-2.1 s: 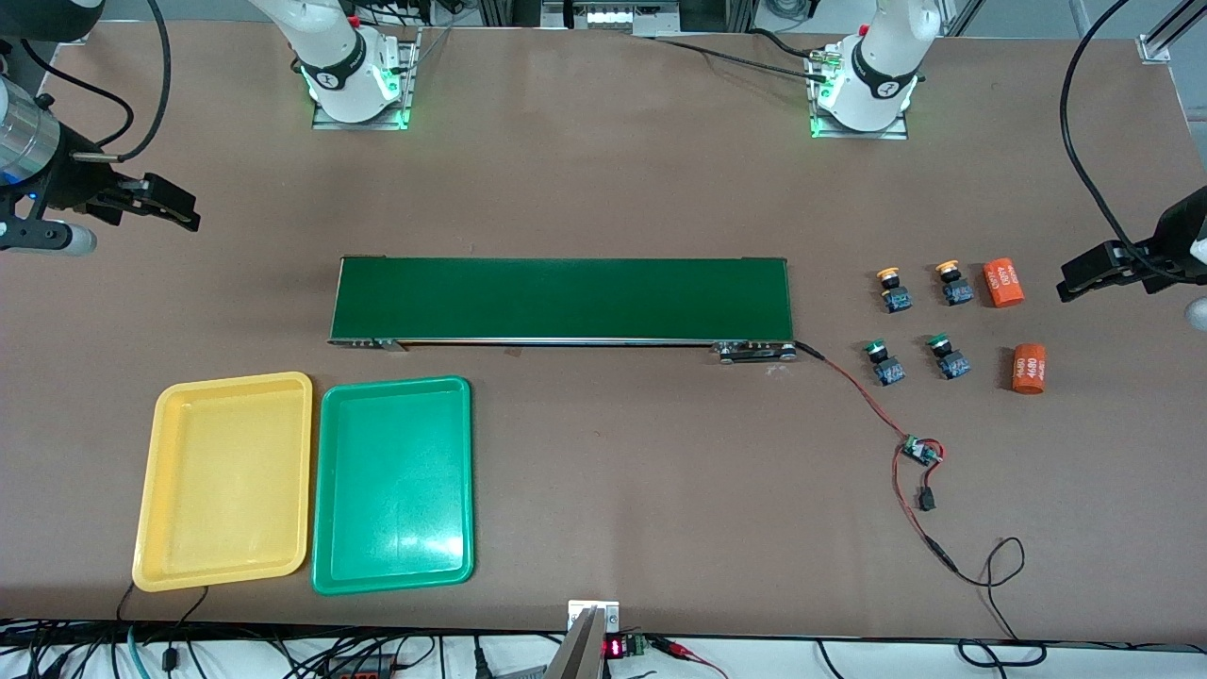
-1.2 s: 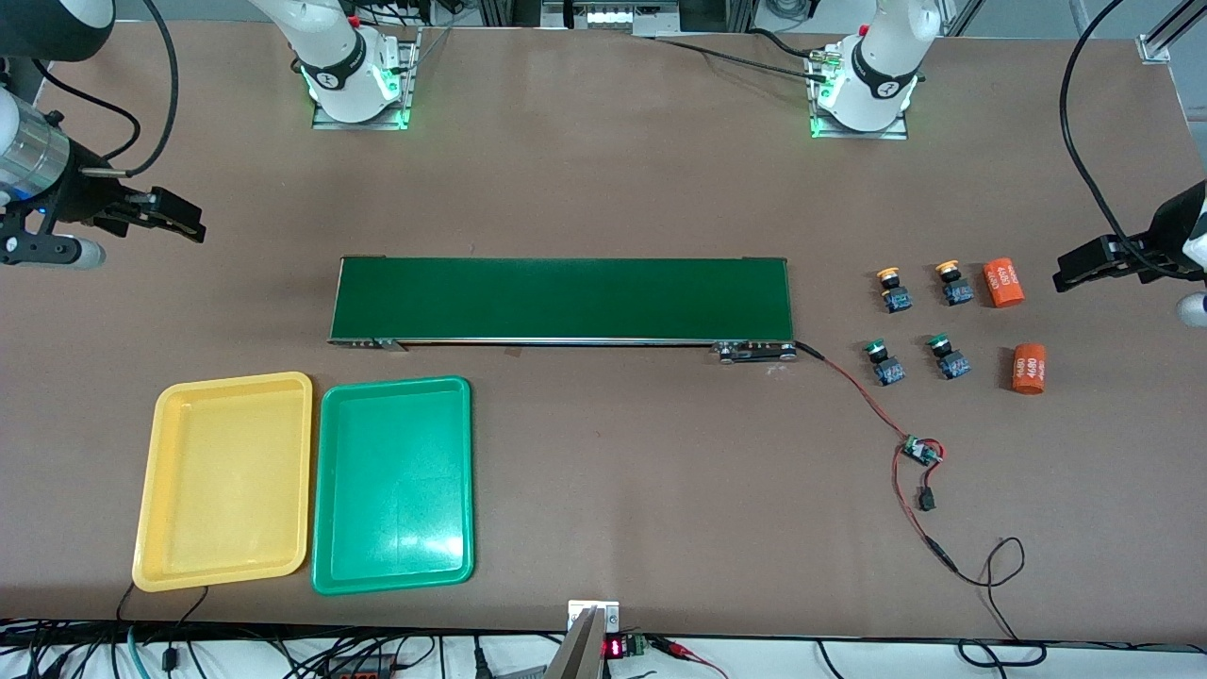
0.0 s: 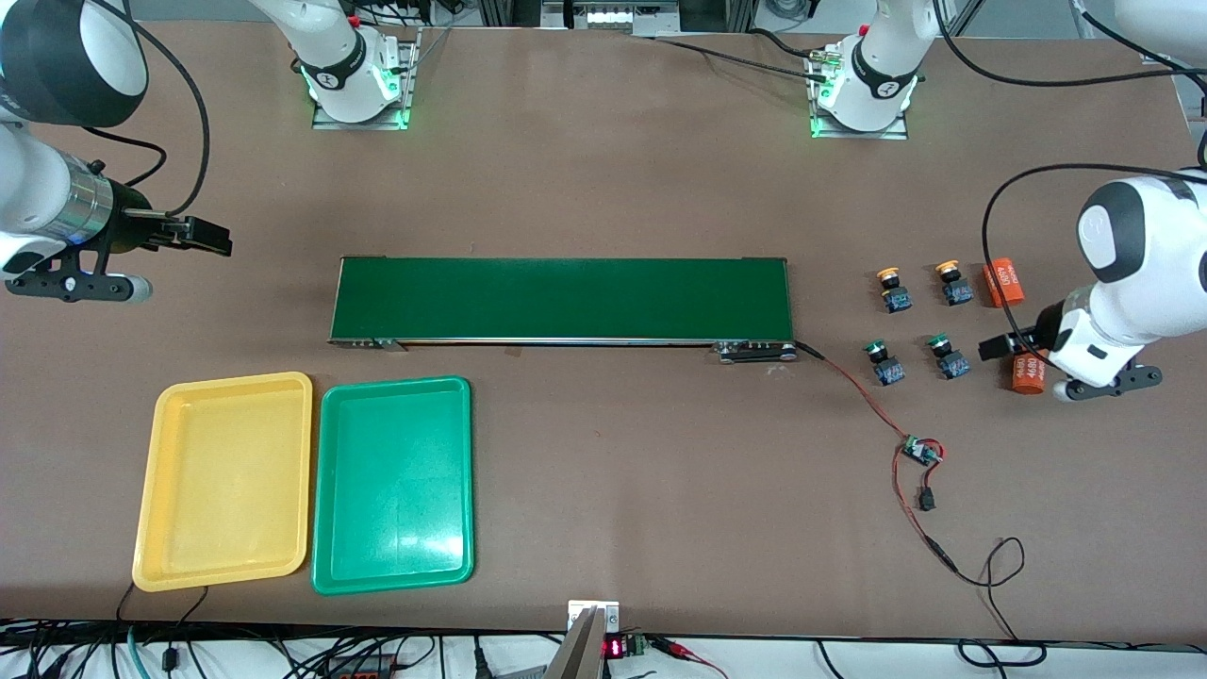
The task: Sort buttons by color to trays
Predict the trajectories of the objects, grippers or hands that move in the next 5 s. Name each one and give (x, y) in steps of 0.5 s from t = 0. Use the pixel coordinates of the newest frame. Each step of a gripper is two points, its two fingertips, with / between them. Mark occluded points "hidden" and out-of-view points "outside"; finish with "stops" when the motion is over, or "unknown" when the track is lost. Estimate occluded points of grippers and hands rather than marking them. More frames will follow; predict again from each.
orange cylinder: (1030, 368) (1030, 368) (1030, 368) (1030, 368) (1030, 368) (1030, 368) (1027, 370) (963, 353) (839, 315) (783, 307) (732, 300)
robot's left gripper: (985, 356)/(1037, 345) (1012, 374)/(1064, 363) (1008, 371)/(1065, 368) (1006, 361)/(1060, 358) (995, 354)/(1048, 365) (1000, 353)/(1052, 368) (1014, 366)/(1043, 374) (982, 350)/(1010, 364) (839, 303)/(858, 325) (762, 295)/(767, 321) (732, 285)/(734, 310)

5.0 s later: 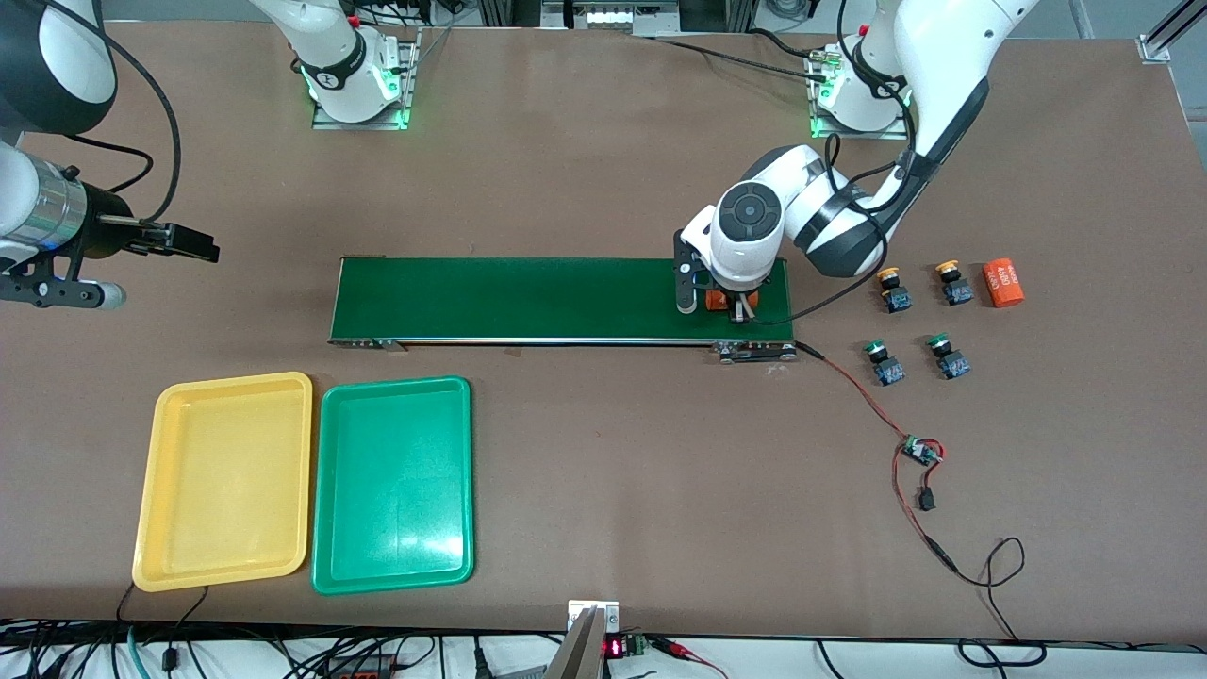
orange cylinder: (730, 300) (721, 301) (713, 303) (700, 296) (689, 289) (678, 290) (666, 293) (654, 294) (641, 294) (629, 294) (616, 294)
robot's left gripper: (732, 284)/(734, 310) (763, 290)/(774, 339) (894, 313)/(927, 360) (968, 323)/(1022, 349) (956, 356)/(1010, 349) (956, 367)/(1000, 352) (946, 369)/(989, 351) (929, 367)/(971, 351) (931, 365)/(964, 354) (949, 369)/(970, 366) (900, 359)/(924, 362)
robot's right gripper: (149, 249)/(214, 256) (149, 248)/(214, 255) (150, 248)/(214, 255) (166, 245)/(229, 249) (205, 211)/(262, 214) (239, 220)/(297, 221) (316, 238)/(371, 242) (380, 244)/(433, 248) stops

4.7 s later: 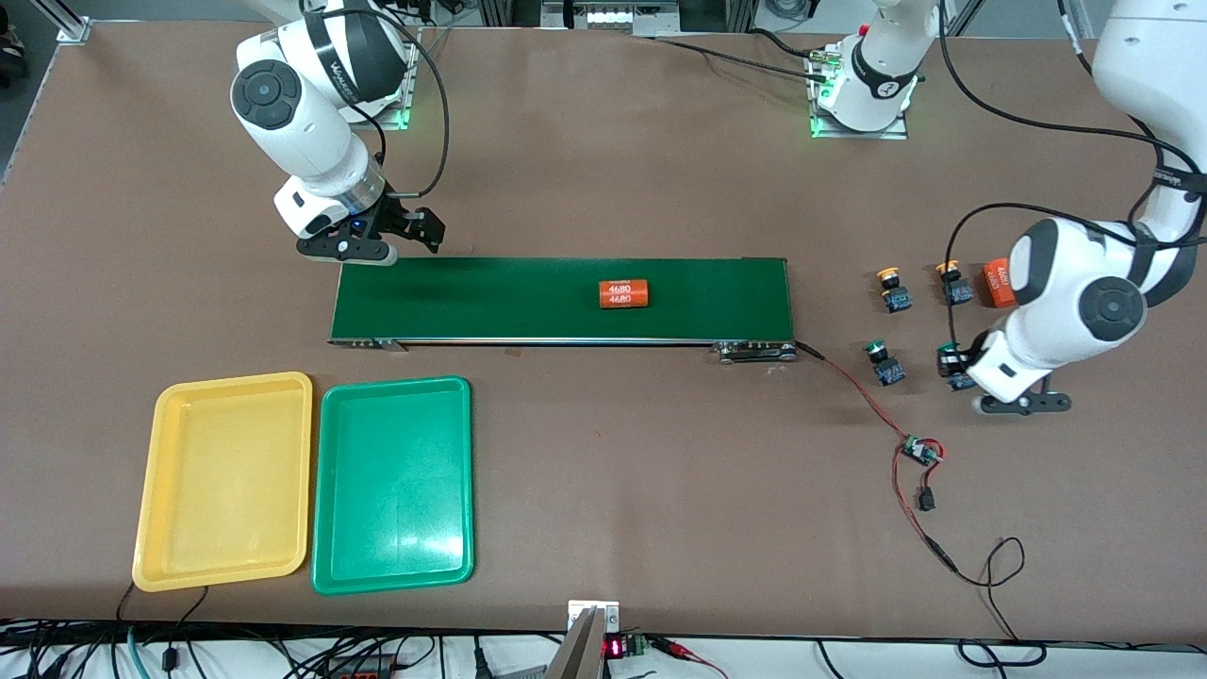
orange cylinder: (622, 294) (611, 294) (600, 294) (588, 294) (576, 294) (563, 294) (551, 294) (540, 294) (528, 294) (516, 294) (504, 294)
green push button: (956, 366) hidden hidden hidden (724, 285) (717, 285) (705, 285) (693, 285) (681, 285) (671, 285) (660, 285)
robot's left gripper: (945, 372)/(967, 371) (847, 344)/(871, 350) (767, 308)/(789, 314) (734, 287)/(755, 291) (721, 295)/(764, 304) (850, 353)/(900, 345) (874, 384)/(917, 372) (869, 375)/(904, 366) (874, 369)/(893, 364) (787, 334)/(810, 336) (735, 302)/(757, 307)

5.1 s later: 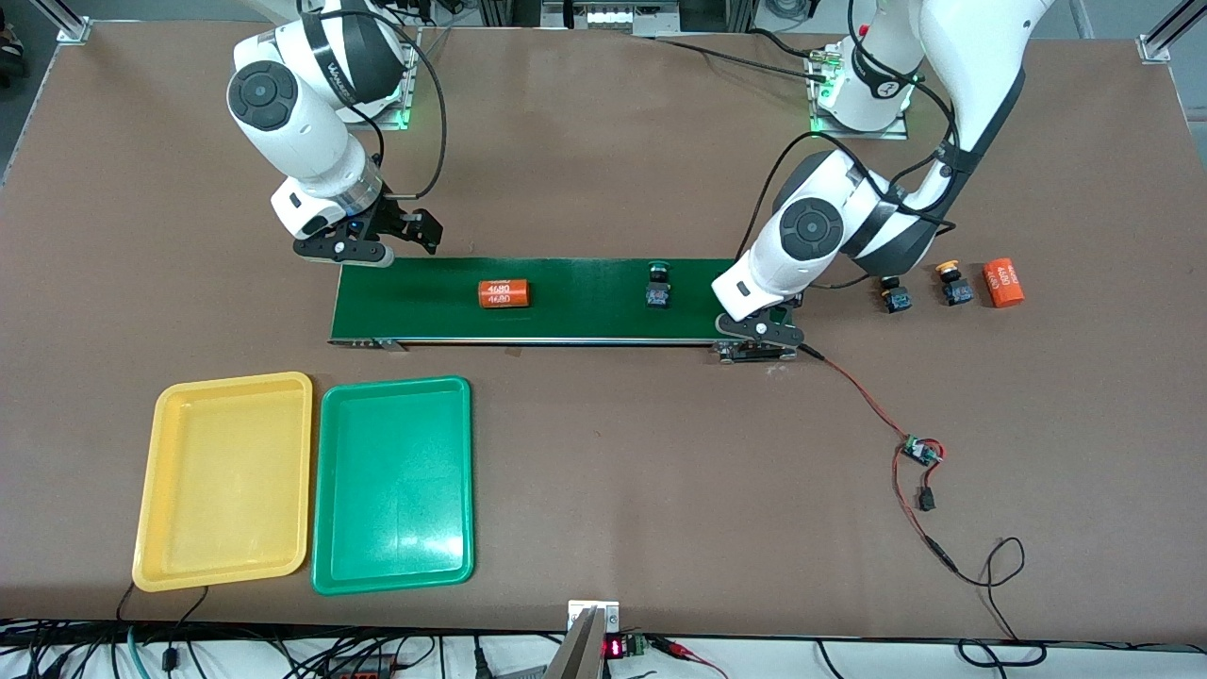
orange cylinder: (502, 294) (491, 294) (481, 294) (471, 294) (459, 294) (448, 294) (437, 294) (427, 294) (416, 294) (406, 292) (395, 292)
orange cylinder: (1003, 283) (1003, 283) hidden hidden hidden (1003, 283) (1003, 283) (1003, 283) (1004, 283) (1005, 287) (974, 310)
green push button: (658, 285) (646, 285) (636, 285) (625, 285) (614, 285) (603, 285) (593, 285) (582, 285) (571, 285) (561, 285) (550, 285)
green push button: hidden (736, 296) (730, 296) (720, 296) (710, 296) (699, 296) (688, 296) (676, 296) (667, 296) (655, 296) (646, 296)
robot's left gripper: (735, 301)/(757, 306) (729, 298)/(760, 305) (793, 325)/(847, 328) (888, 339)/(938, 335) (943, 340)/(988, 329) (1004, 316)/(1046, 304) (991, 290)/(1033, 280) (981, 286)/(1023, 278) (985, 285)/(1013, 280) (989, 289)/(1013, 287) (955, 311)/(985, 316)
robot's right gripper: (377, 246)/(430, 250) (377, 246)/(430, 251) (377, 246)/(430, 251) (399, 251)/(452, 255) (469, 262)/(519, 268) (463, 273)/(515, 279) (466, 276)/(517, 282) (467, 276)/(518, 282) (476, 285)/(528, 292) (505, 280)/(556, 288) (519, 282)/(567, 289)

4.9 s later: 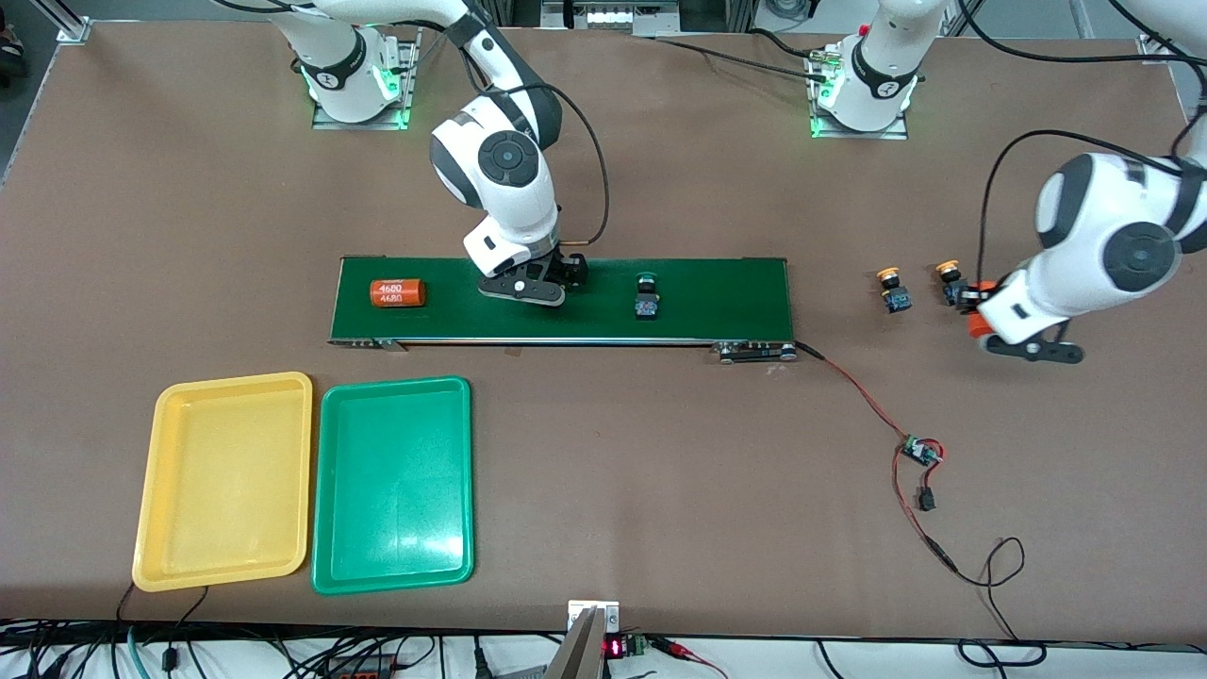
orange cylinder: (396, 292) (386, 292) (375, 292) hidden hidden hidden hidden (277, 313) stops
orange cylinder: (984, 309) (880, 311) (792, 302) (772, 298) (752, 294) (733, 290) (720, 289) (706, 289) (695, 289) (683, 289) (672, 289)
green push button: (551, 285) (541, 285) (505, 301) (467, 350) (430, 400) (394, 447) stops
green push button: (647, 296) (636, 296) (626, 296) (614, 296) (603, 296) (592, 296) (579, 296) (567, 296) (556, 296) (545, 296) (535, 296)
robot's left gripper: (963, 309)/(993, 313) (854, 305)/(881, 318) (778, 294)/(798, 314) (746, 287)/(754, 312) (741, 281)/(744, 306) (761, 276)/(770, 323) (877, 310)/(916, 351) (908, 318)/(961, 329) (905, 313)/(952, 308) (881, 306)/(925, 301) (872, 297)/(915, 291)
robot's right gripper: (518, 281)/(568, 289) (525, 289)/(552, 293) (487, 301)/(511, 304) (398, 349)/(424, 350) (363, 434)/(386, 434) (375, 450)/(398, 450) (356, 451)/(406, 449) (388, 396)/(442, 394) (438, 313)/(493, 316) (488, 296)/(540, 301) (511, 303)/(560, 308)

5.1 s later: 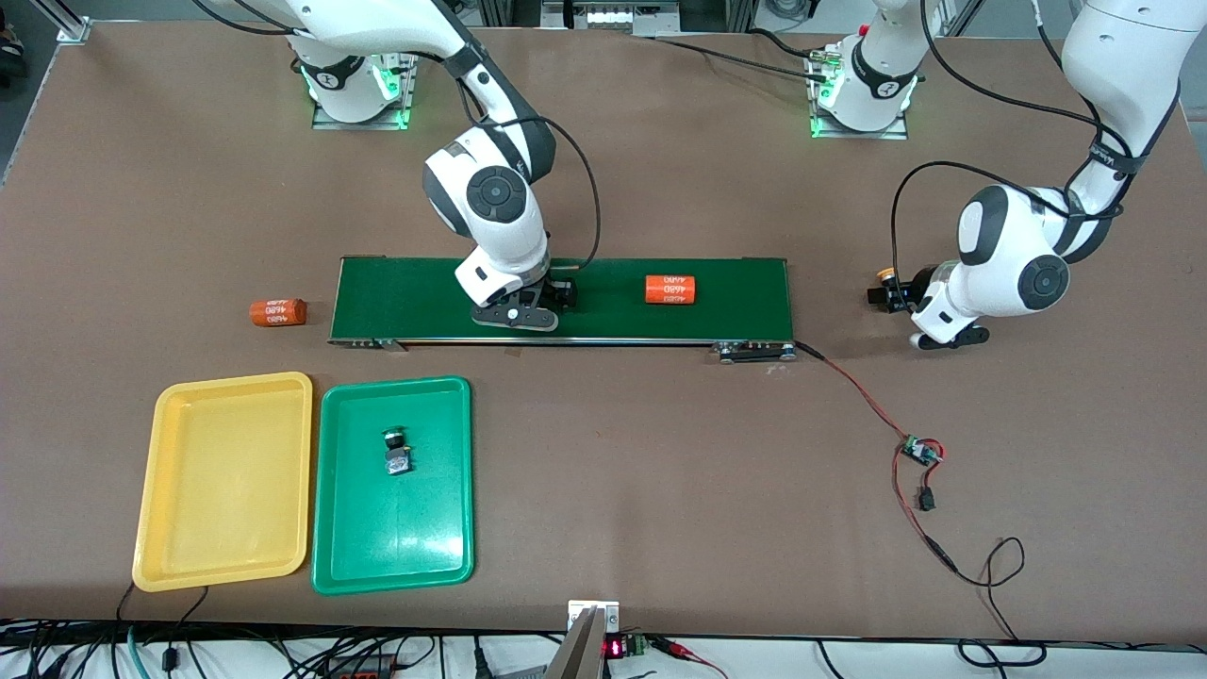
orange cylinder: (670, 289) (658, 289) (647, 289) (637, 289) (624, 289) (613, 289) (603, 289) (592, 289) (580, 289) (570, 289) (562, 289)
green push button: (534, 296) hidden hidden (432, 405) (424, 421) stops
yellow push button: (894, 290) (898, 291) (871, 305) (800, 302) hidden hidden (749, 296) (739, 296) (729, 296) (719, 296) (711, 296)
robot's left gripper: (871, 295)/(913, 290) (884, 293)/(903, 290) (860, 313)/(882, 313) (784, 311)/(807, 314) (762, 301)/(784, 304) (749, 296)/(771, 299) (745, 305)/(797, 312) (873, 318)/(924, 307) (930, 308)/(974, 289) (944, 290)/(986, 274) (939, 288)/(980, 275)
robot's right gripper: (512, 305)/(558, 310) (495, 328)/(517, 329) (414, 372)/(439, 373) (441, 418)/(463, 418) (409, 438)/(431, 437) (404, 442)/(439, 442) (377, 433)/(427, 434) (341, 378)/(400, 379) (332, 286)/(394, 286) (322, 241)/(382, 240) (320, 243)/(381, 243)

